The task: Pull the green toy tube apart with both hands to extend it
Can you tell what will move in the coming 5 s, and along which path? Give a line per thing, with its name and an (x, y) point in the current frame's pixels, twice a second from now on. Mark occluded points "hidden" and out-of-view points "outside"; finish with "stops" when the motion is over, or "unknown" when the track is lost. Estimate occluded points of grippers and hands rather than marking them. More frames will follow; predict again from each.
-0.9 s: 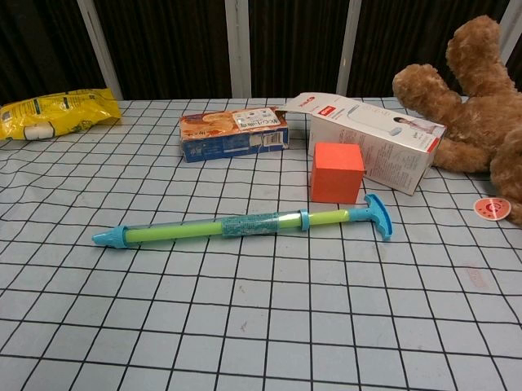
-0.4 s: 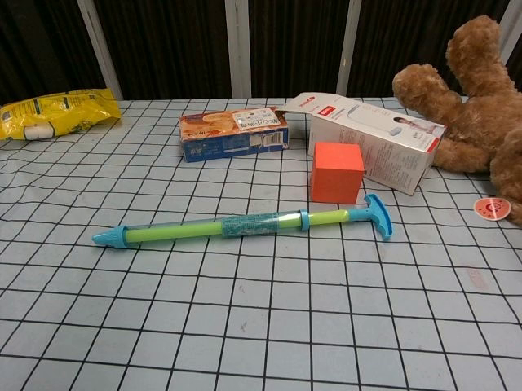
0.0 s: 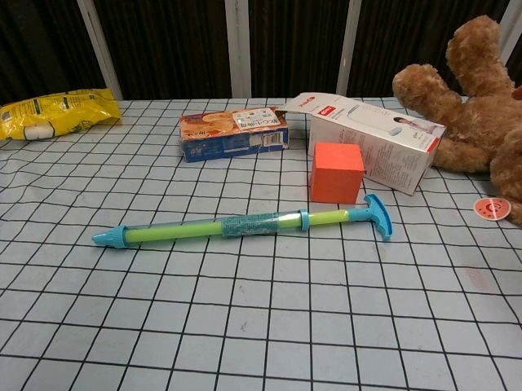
green and blue toy tube: (243, 226) (243, 226) (243, 226) (243, 226) (245, 226) (255, 223) (299, 217) (310, 222) (317, 224) stops
robot's left hand: outside outside outside outside outside outside outside outside (87, 144) (161, 180) (191, 202)
robot's right hand: outside (450, 180) (372, 210) (369, 209) (379, 213) (389, 204) (434, 195) (457, 200) (458, 199) (457, 200) (457, 203)

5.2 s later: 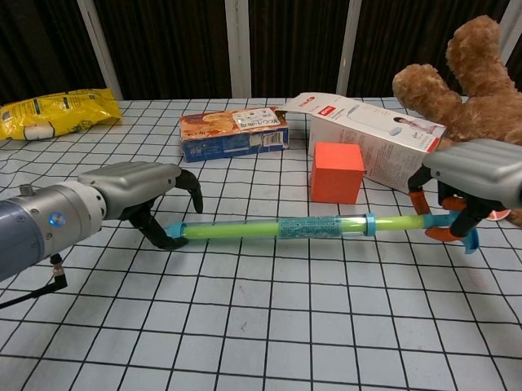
green and blue toy tube: (317, 227) (322, 228) (322, 227) (318, 218) (311, 206) (309, 202) (312, 192) (316, 186) (323, 191) (330, 220) (325, 234)
robot's left hand: (197, 204) (203, 207) (202, 208) (197, 199) (165, 188) (137, 185) (115, 171) (102, 169) (99, 170) (105, 189) (82, 177)
robot's right hand: (458, 203) (461, 203) (462, 203) (467, 193) (490, 182) (519, 179) outside outside outside outside outside

